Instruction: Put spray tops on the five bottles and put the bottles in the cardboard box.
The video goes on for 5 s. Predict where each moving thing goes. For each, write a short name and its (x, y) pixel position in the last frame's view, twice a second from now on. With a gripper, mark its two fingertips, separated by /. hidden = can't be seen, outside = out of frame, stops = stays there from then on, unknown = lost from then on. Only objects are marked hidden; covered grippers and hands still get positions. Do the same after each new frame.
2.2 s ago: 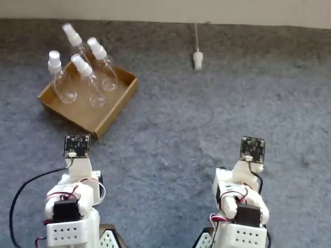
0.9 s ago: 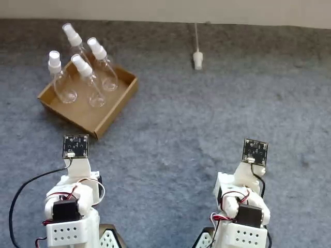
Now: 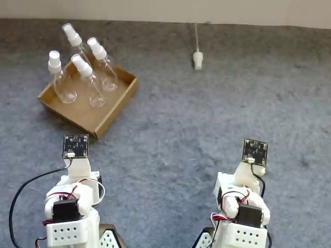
clear plastic bottle: hidden hidden hidden hidden hidden hidden hidden hidden (303, 164) (294, 163) (283, 162)

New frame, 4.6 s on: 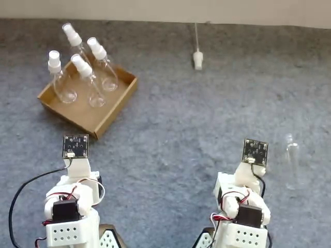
clear plastic bottle: (293, 163) (280, 162) (283, 162) stops
right gripper: (225, 174)/(230, 175) (225, 174)/(230, 175) (225, 174)/(230, 175) (225, 174)/(230, 175) (225, 174)/(230, 175) (225, 174)/(230, 175) (225, 174)/(230, 175) (225, 174)/(230, 175) (225, 174)/(230, 175) (227, 165)/(236, 167) (230, 156)/(241, 157)

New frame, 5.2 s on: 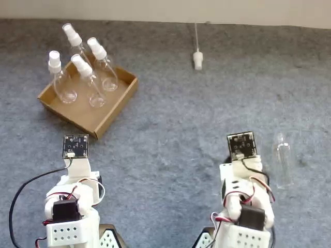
clear plastic bottle: (283, 162) hidden hidden hidden (265, 145) (235, 130) (204, 133) (173, 135) (155, 137) stops
right gripper: (231, 154)/(241, 154) (262, 156)/(286, 155) (263, 167)/(291, 165) (262, 173)/(289, 168) (254, 158)/(277, 153) (227, 142)/(249, 134) (197, 145)/(217, 135) (167, 148)/(185, 135) (154, 138)/(173, 124) (168, 107)/(189, 96) (183, 77)/(206, 68)

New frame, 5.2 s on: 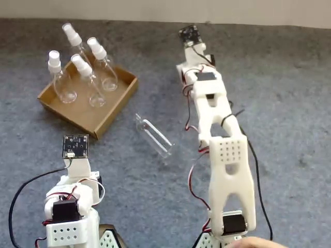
white spray top with tube: (198, 51) (200, 55) (203, 58) (206, 61) (211, 51) (239, 39) (265, 38) (248, 53) (220, 81) (207, 131) (203, 154)
right gripper: (188, 65)/(212, 56) (194, 67)/(213, 61) (200, 70)/(214, 65) (206, 72)/(215, 69) (215, 63)/(225, 58) (245, 57)/(256, 51) (271, 67)/(283, 60) (258, 82)/(270, 75) (229, 103)/(239, 96) (218, 147)/(225, 140) (221, 158)/(226, 147)

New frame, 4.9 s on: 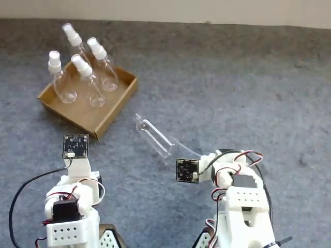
white spray top with tube: (202, 156) (204, 149) (207, 143) (207, 140) (207, 140) (207, 140) (208, 139) (208, 137) (209, 139) (209, 138) (211, 145)
right gripper: (218, 163)/(221, 152) (231, 140)/(249, 126) (243, 117)/(276, 100) (239, 120)/(284, 116) (218, 135)/(246, 142) (218, 134)/(235, 148) (219, 133)/(234, 147) (219, 131)/(233, 146) (219, 133)/(230, 146) (220, 131)/(229, 143) (221, 135)/(230, 145)

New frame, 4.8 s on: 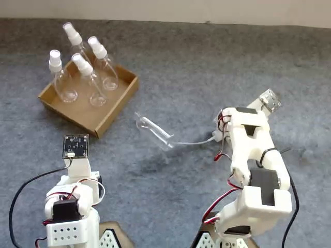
white spray top with tube: (209, 138) (215, 155) (222, 170) (223, 169) (220, 166) (223, 158) (228, 136) (225, 133) stops
right gripper: (221, 130)/(230, 141) (220, 143)/(232, 151) (218, 156)/(234, 160) (217, 160)/(233, 160) (216, 157)/(230, 157) (217, 149)/(230, 148) (221, 127)/(234, 127) (219, 124)/(231, 123) (216, 125)/(232, 123) (216, 124)/(236, 121) (217, 122)/(237, 119)

